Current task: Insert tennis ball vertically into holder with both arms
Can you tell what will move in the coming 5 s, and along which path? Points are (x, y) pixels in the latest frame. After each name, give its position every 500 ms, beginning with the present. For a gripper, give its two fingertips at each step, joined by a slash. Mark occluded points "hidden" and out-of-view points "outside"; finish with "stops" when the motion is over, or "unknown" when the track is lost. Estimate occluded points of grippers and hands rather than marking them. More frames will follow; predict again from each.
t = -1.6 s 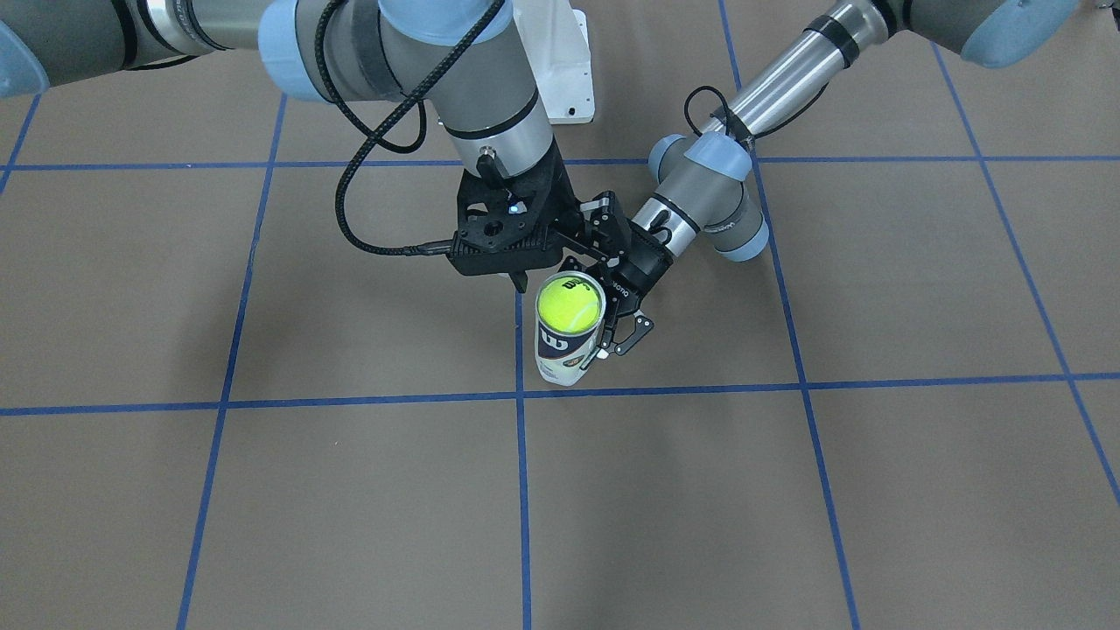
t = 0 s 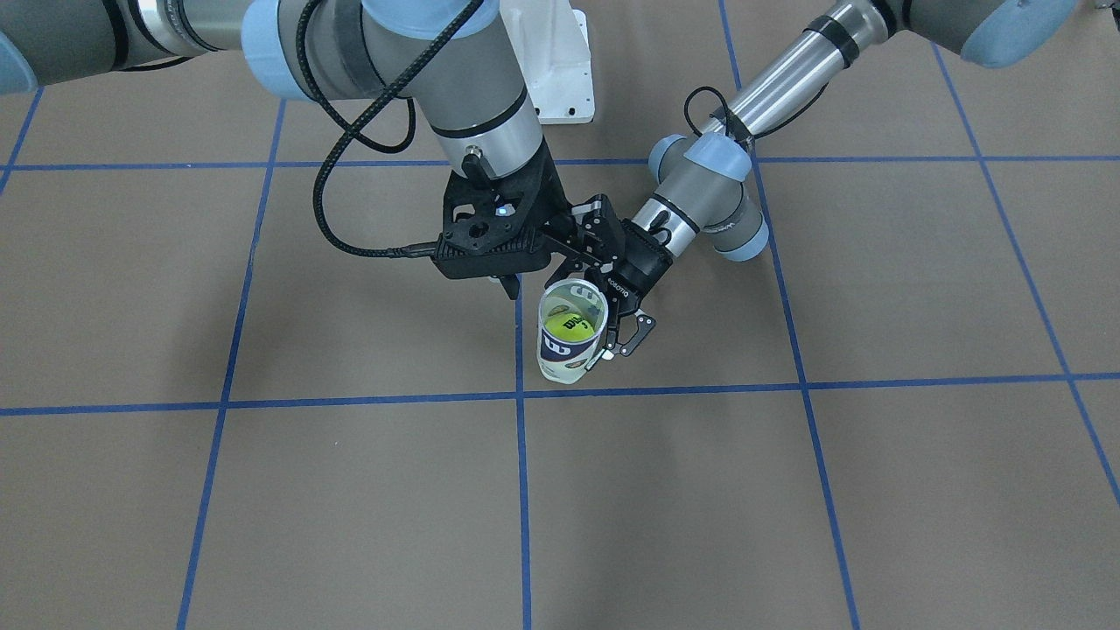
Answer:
robot's left gripper: (586, 368)/(543, 330) (591, 368)/(542, 326) (592, 366)/(543, 325) (591, 364)/(543, 322) (590, 361)/(542, 319) (595, 359)/(547, 317) (605, 355)/(557, 313) (642, 337)/(593, 296) (710, 275)/(661, 234) (749, 233)/(699, 191) (899, 273)/(834, 233)
robot's right gripper: (602, 289)/(520, 297) (601, 291)/(518, 299) (598, 294)/(515, 302) (595, 296)/(512, 304) (584, 299)/(499, 307) (555, 302)/(466, 312) (472, 298)/(384, 314) (423, 303)/(335, 320) (366, 300)/(279, 319) (209, 311)/(125, 333) (53, 343)/outside

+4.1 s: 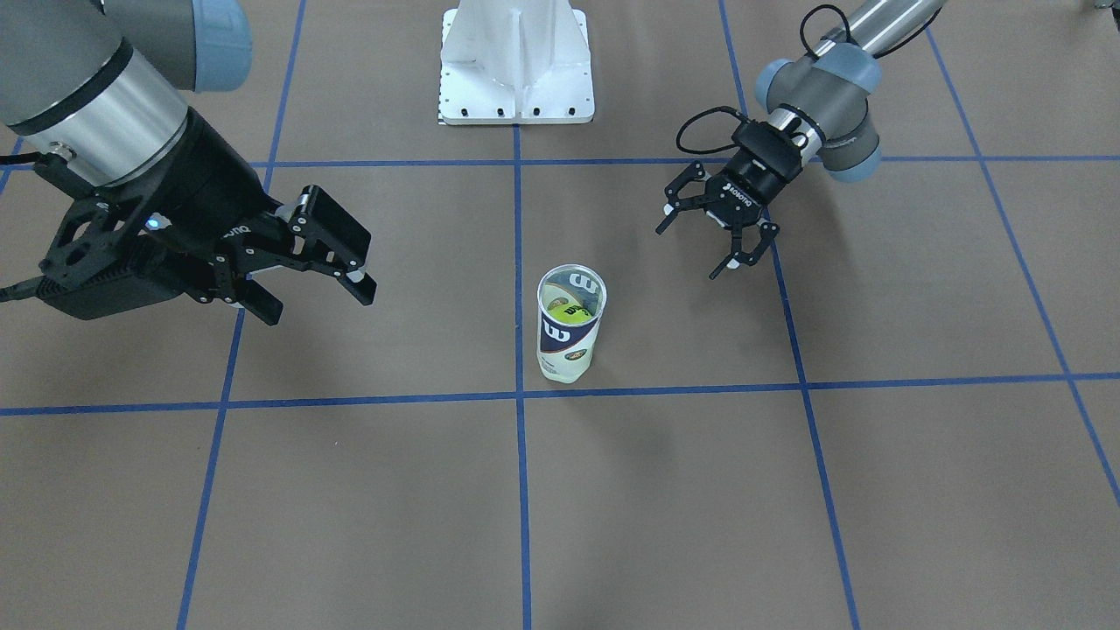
robot's left gripper: (725, 259)/(676, 217) (768, 240)/(717, 198) (948, 273)/(881, 235) (1042, 295)/(972, 267) outside/(1105, 288) outside outside outside outside stops
robot's right gripper: (340, 301)/(254, 321) (164, 319)/(80, 341) (24, 345)/outside outside outside outside outside outside outside stops

